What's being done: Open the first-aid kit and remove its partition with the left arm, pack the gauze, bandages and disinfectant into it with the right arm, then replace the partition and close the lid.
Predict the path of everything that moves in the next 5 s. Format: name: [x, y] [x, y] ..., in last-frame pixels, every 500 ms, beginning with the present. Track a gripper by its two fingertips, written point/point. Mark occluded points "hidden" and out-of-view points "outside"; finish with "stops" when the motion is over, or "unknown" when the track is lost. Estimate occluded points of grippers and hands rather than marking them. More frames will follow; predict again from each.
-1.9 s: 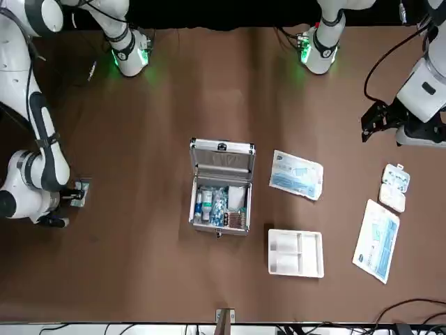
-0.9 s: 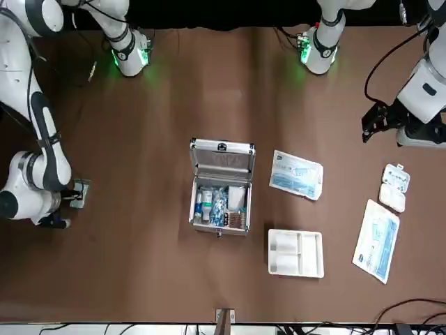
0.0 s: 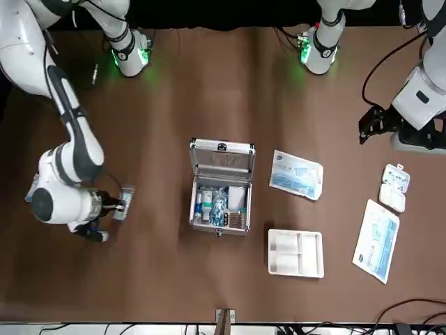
flat square gauze packet: [123, 202] [169, 198] [195, 206] [214, 211] [222, 211] [223, 215] stops
left gripper: [125, 202]/[123, 208] [172, 197]/[168, 204] [199, 203]/[195, 209] [218, 207]/[214, 212] [226, 206]/[222, 211] [224, 210]/[220, 215] [227, 211]/[215, 221] [196, 211]/[185, 221] [159, 210]/[152, 221] [120, 207]/[115, 216] [77, 201]/[74, 208]
right gripper: [360, 137]/[362, 144] [365, 127]/[366, 134] [366, 126]/[367, 133] [367, 127]/[368, 133] stops

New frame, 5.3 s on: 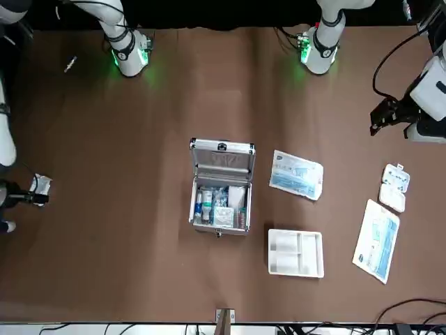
white and blue bandage packet: [38, 190] [38, 190] [38, 190] [39, 190] [40, 191] [53, 199] [91, 201] [140, 197] [184, 199] [207, 205] [217, 207]
left gripper: [49, 197]/[47, 202] [47, 196]/[45, 202] [50, 194]/[45, 199] [52, 193]/[46, 197] [51, 193]/[47, 197] [61, 200]/[59, 205] [97, 204]/[95, 210] [145, 202]/[142, 208] [190, 202]/[187, 208] [212, 204]/[208, 211] [220, 202]/[216, 210]

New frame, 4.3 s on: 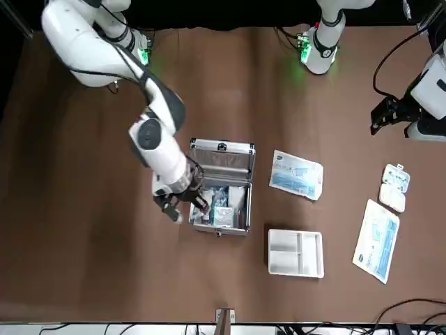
white and blue bandage packet: [203, 204] [212, 206] [222, 207] [230, 209] stops
left gripper: [208, 205]/[205, 211] [216, 203]/[212, 210] [224, 201]/[220, 209] [220, 200]/[215, 209] [169, 205]/[163, 212] [119, 207]/[112, 213] [84, 200]/[78, 206] [81, 196]/[77, 202] [72, 189]/[69, 195] [54, 173]/[51, 180] [58, 154]/[55, 161]
right gripper: [371, 128]/[373, 135] [371, 128]/[372, 135] [370, 129]/[371, 136] [365, 136]/[367, 143] [346, 168]/[347, 177] [326, 198]/[329, 207] [311, 217]/[314, 226] [302, 229]/[305, 237] [297, 233]/[300, 240] [295, 235]/[297, 242] [294, 236]/[297, 243]

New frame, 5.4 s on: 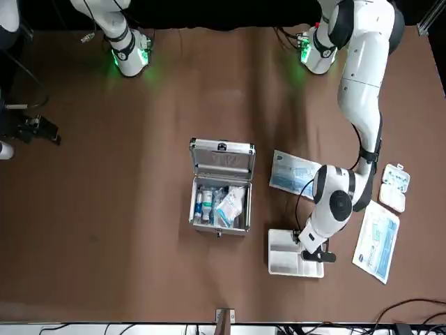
white plastic partition tray: [295, 253] [295, 253] [295, 253] [296, 254] [297, 254] [302, 254] [308, 254] [300, 240] [284, 225] [259, 213] [245, 213]
left gripper: [61, 138]/[58, 145] [53, 127]/[51, 133] [55, 124]/[52, 131] [54, 125]/[51, 131] [53, 125]/[50, 131] [51, 125]/[49, 131] [49, 125]/[47, 131] stops
right gripper: [294, 237]/[297, 244] [295, 240]/[298, 247] [296, 241]/[298, 247] [297, 241]/[299, 247] [297, 241]/[299, 247] [302, 241]/[304, 246] [308, 239]/[310, 245] [300, 223]/[302, 228] [284, 207]/[286, 213] [259, 196]/[261, 201] [245, 196]/[247, 202]

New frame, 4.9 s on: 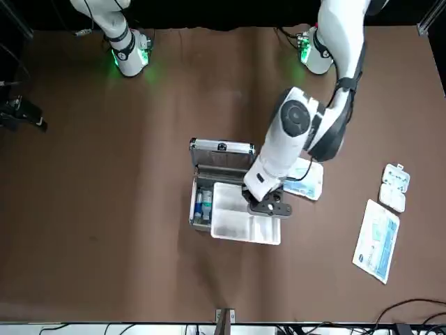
white plastic partition tray: [246, 214] [236, 212] [229, 210] [226, 208] [223, 207] [221, 207] [221, 206] [221, 203] [221, 202] stops
right gripper: [247, 196]/[248, 202] [237, 195]/[238, 200] [231, 194]/[232, 199] [226, 192]/[228, 197] [224, 191]/[225, 197] [221, 191]/[223, 197] [222, 191]/[223, 196] [222, 189]/[223, 195] stops

